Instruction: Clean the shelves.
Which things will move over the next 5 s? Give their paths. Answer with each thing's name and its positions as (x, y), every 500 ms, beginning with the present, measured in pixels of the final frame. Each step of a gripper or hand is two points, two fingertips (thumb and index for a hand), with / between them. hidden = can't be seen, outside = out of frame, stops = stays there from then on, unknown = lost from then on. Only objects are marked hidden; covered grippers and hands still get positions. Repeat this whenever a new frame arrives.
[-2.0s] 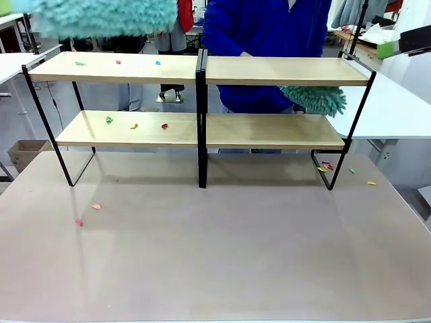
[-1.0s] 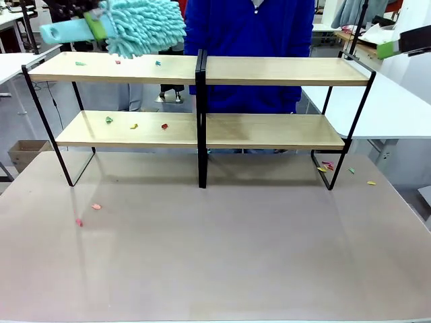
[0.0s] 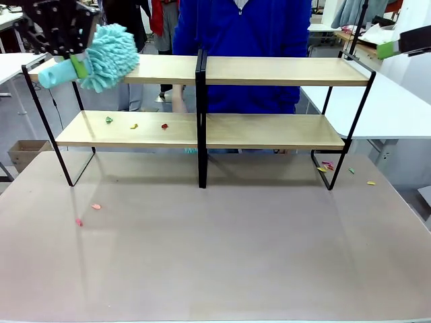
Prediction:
light turquoise duster: (94, 59) (69, 60) (44, 60) (31, 59) (26, 56) (26, 50) (3, 12) hidden hidden hidden hidden
teal duster: (190, 143) (180, 126) (169, 109) (145, 101) (111, 99) (118, 93) (188, 102) hidden hidden hidden hidden
green paper scrap: (109, 120) (109, 120) (109, 120) (95, 138) (72, 167) (52, 190) (49, 193) stops
yellow paper scrap: (134, 127) (134, 127) (134, 127) (116, 139) (87, 160) (69, 172) stops
red paper scrap: (164, 126) hidden hidden hidden hidden (60, 169) stops
hand on the left: (185, 118)/(180, 125) (184, 97)/(178, 102) (184, 75)/(176, 79) (173, 66)/(165, 70) (155, 66)/(147, 69) (161, 68)/(153, 71) (192, 93)/(185, 96) (196, 120)/(191, 127) (200, 133)/(195, 141) (200, 127)/(195, 135) (207, 122)/(202, 131)
hand on the right: (279, 143)/(282, 152) (280, 140)/(284, 150) (282, 138)/(286, 148) (282, 138)/(285, 147) (280, 139)/(284, 149) (279, 140)/(283, 149) (279, 139)/(282, 148) (276, 138)/(279, 147) (273, 147)/(279, 152) (278, 140)/(282, 148) (286, 135)/(289, 145)
robot's left gripper: (83, 87)/(77, 88) (53, 88)/(46, 89) (43, 88)/(37, 90) (34, 85)/(27, 86) (3, 90)/outside outside outside outside outside outside outside

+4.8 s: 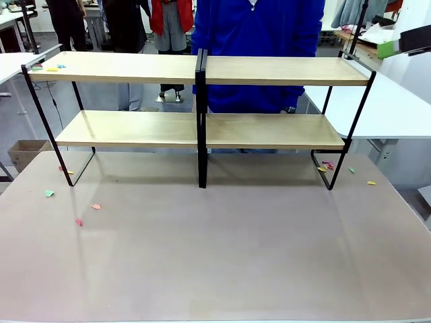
light turquoise duster: hidden (17, 2) (44, 3) (62, 27) (79, 51) (66, 55) (54, 58) (26, 65) (3, 116) (3, 97) (4, 68)
narrow green paper scrap: (37, 69) (37, 69) (37, 69) (37, 69) (37, 69) (37, 69) hidden hidden (59, 211) stops
pink paper scrap: (37, 65) (37, 65) (37, 65) (37, 65) (37, 65) (37, 65) hidden (56, 138) stops
blue paper scrap: (61, 66) (61, 66) (61, 66) (61, 66) (61, 66) hidden hidden hidden (72, 136) stops
hand on the left: (202, 122)/(197, 131) (214, 122)/(209, 131) stops
hand on the right: (283, 136)/(286, 145) (290, 135)/(294, 144) (292, 135)/(296, 144) (292, 135)/(295, 145) (292, 136)/(295, 145) (292, 136)/(295, 145) (293, 136)/(296, 145) (293, 136)/(296, 145) (293, 136)/(296, 145) (293, 136)/(296, 145) outside
robot's left gripper: outside outside (21, 20)/(17, 24) (80, 68)/(74, 71) (82, 72)/(76, 75) (71, 76)/(65, 78) (61, 77)/(54, 79) (28, 82)/(21, 85) outside outside outside

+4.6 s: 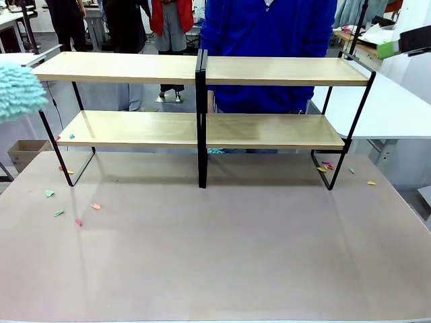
light turquoise duster: (3, 93) (4, 62) (5, 32) (5, 1) (5, 2) (5, 2) (18, 47) (38, 122) (58, 185) (77, 205) (71, 211)
robot's right gripper: (392, 60)/(362, 60) (392, 60)/(362, 60) (392, 61)/(362, 61) (392, 60)/(362, 60) (392, 60)/(362, 60) (392, 60)/(362, 60) (382, 84)/(358, 78) (382, 169)/(368, 138) (385, 174)/(369, 143) stops

